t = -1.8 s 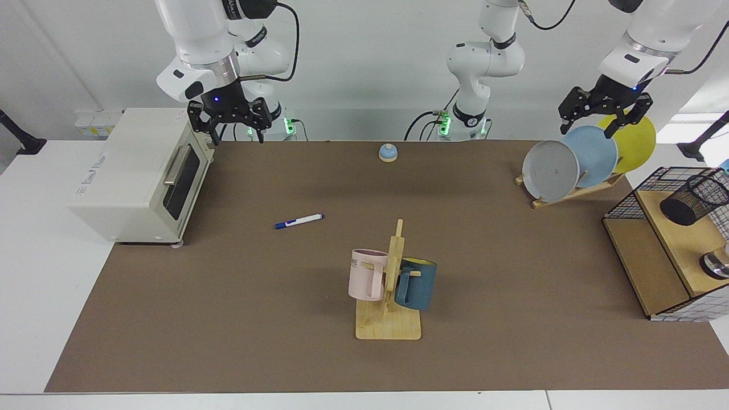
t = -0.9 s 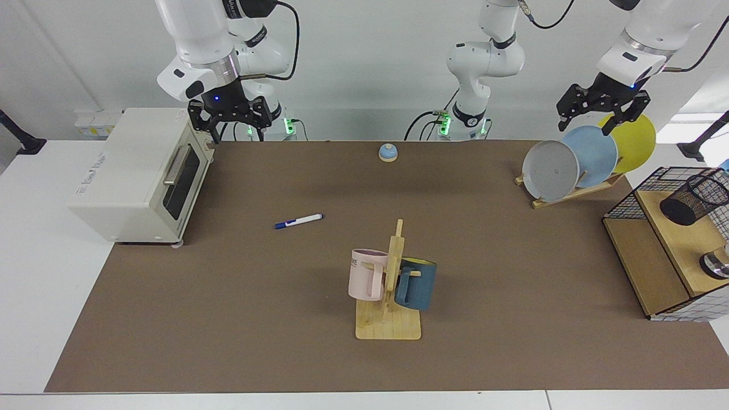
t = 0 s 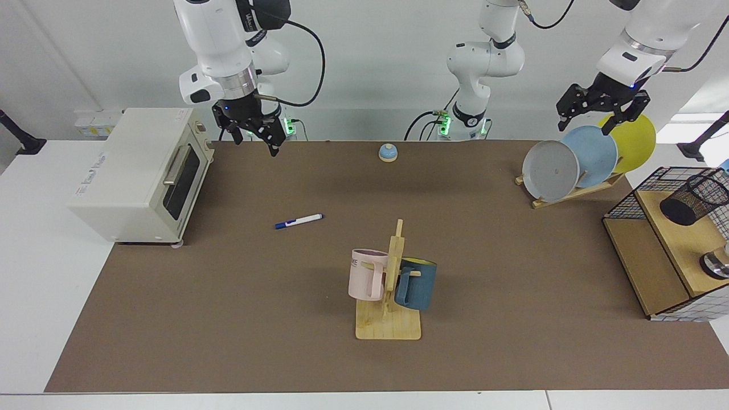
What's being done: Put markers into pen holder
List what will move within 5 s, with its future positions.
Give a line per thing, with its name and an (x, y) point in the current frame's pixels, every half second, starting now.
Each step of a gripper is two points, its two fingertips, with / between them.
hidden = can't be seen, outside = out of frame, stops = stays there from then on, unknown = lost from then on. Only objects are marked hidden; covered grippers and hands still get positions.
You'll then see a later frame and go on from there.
robot's right gripper: (241, 145)/(275, 155) (263, 156)/(283, 176) (278, 176)/(289, 199) (279, 189)/(286, 212) (282, 203)/(288, 225) (289, 208)/(296, 230) (291, 212)/(298, 232) (290, 217)/(295, 236) (291, 223)/(295, 235) (293, 228)/(294, 232) (291, 222)/(293, 227)

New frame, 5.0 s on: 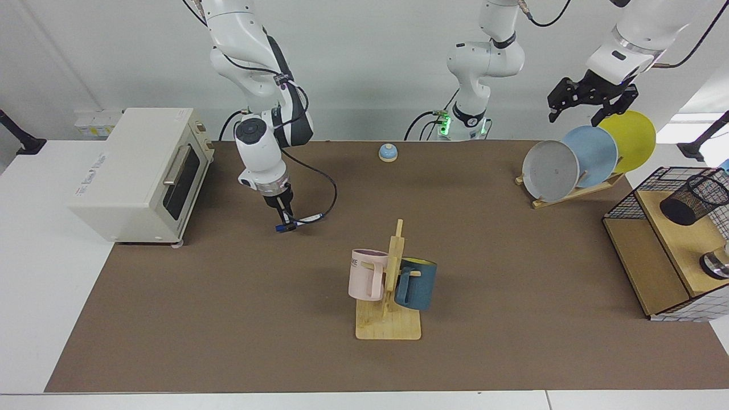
blue and white marker: (300, 222) (296, 195) (297, 161) (311, 141) (331, 135) (342, 133) (352, 132) (360, 132) stops
robot's left gripper: (553, 121)/(593, 124) (553, 121)/(593, 124) (550, 120)/(590, 124) (540, 119)/(579, 126) (496, 113)/(533, 130) (461, 107)/(489, 133) (432, 109)/(451, 134) (384, 107)/(396, 132) (361, 118)/(369, 141) (359, 120)/(367, 142) (359, 128)/(365, 143)
robot's right gripper: (291, 223)/(293, 227) (289, 200)/(290, 205) (288, 162)/(290, 167) (297, 148)/(299, 153) (322, 139)/(323, 144) (334, 138)/(335, 143) (347, 136)/(347, 141) (350, 137)/(351, 141) stops

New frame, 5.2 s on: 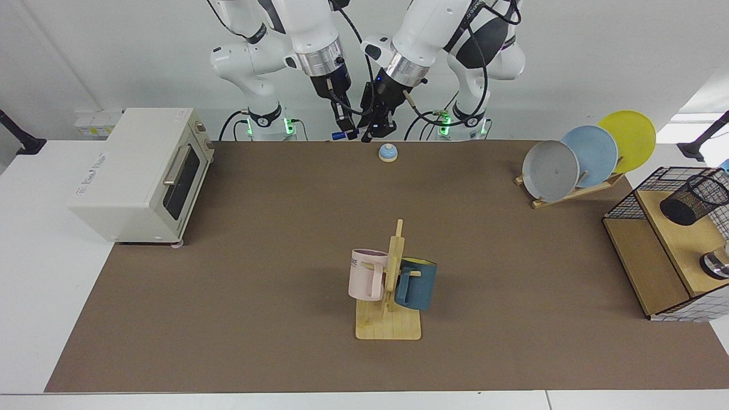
blue and white marker: (363, 130) (361, 132) (361, 132) (363, 134) (364, 135) (370, 139) (388, 152) (420, 164) (446, 165) (513, 155) (605, 145)
robot's left gripper: (360, 130)/(365, 143) (361, 134)/(364, 140) (362, 134)/(364, 140) (363, 136)/(365, 141) (366, 138)/(369, 143) (373, 142)/(375, 147) (397, 155)/(400, 160) (428, 164)/(432, 169) (451, 162)/(457, 167) (508, 151)/(514, 155) (603, 139)/(609, 144)
robot's right gripper: (353, 135)/(354, 140) (351, 137)/(352, 142) (351, 138)/(352, 142) (351, 135)/(353, 145) (343, 126)/(348, 149) (305, 135)/(321, 155) (278, 144)/(311, 152) (252, 155)/(289, 155) (231, 159)/(272, 156) (219, 163)/(261, 160) (221, 163)/(262, 159)

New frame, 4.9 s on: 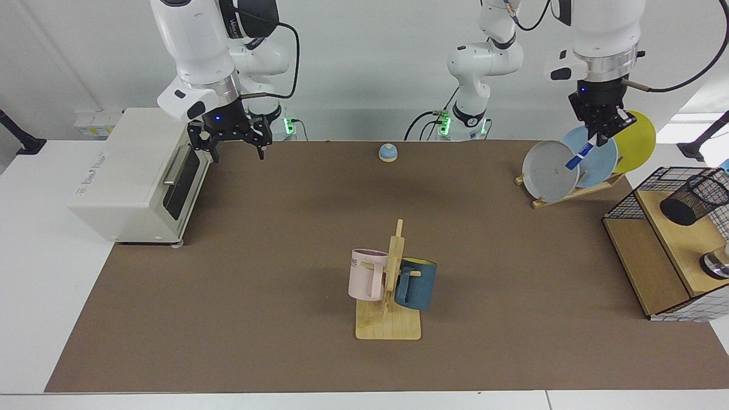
blue and white marker: (590, 147) (678, 138) (709, 146) (726, 151) hidden hidden (724, 182) (720, 186) (715, 189) stops
robot's left gripper: (588, 141)/(595, 146) (673, 138)/(679, 143) outside outside outside outside outside outside (726, 184)/(727, 191) (721, 185)/(722, 191) (719, 185)/(720, 191)

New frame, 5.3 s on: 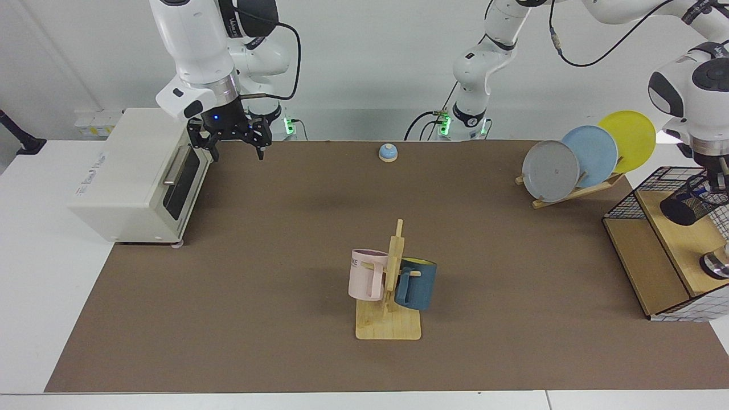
robot's left gripper: (718, 186)/(719, 192) (716, 185)/(718, 193) (713, 178)/(719, 198) (725, 172)/outside outside outside (715, 160)/outside (628, 153)/(666, 175) (555, 141)/(597, 157) (523, 138)/(564, 149) (525, 137)/(566, 146)

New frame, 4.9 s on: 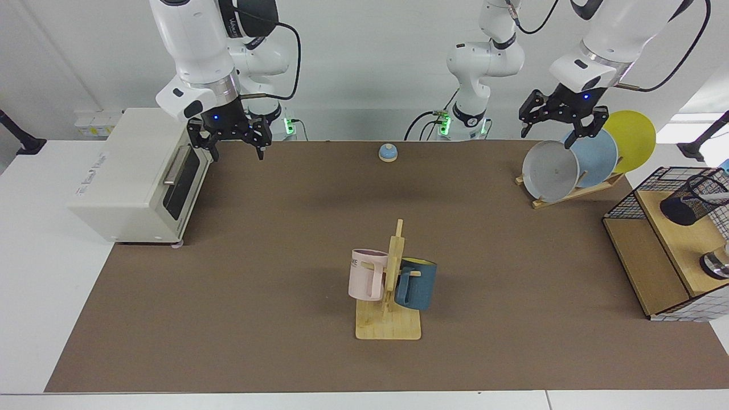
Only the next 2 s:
robot's left gripper: (525, 137)/(566, 146) (528, 138)/(569, 147) (530, 148)/(571, 156) (530, 152)/(571, 159) (532, 155)/(574, 161)

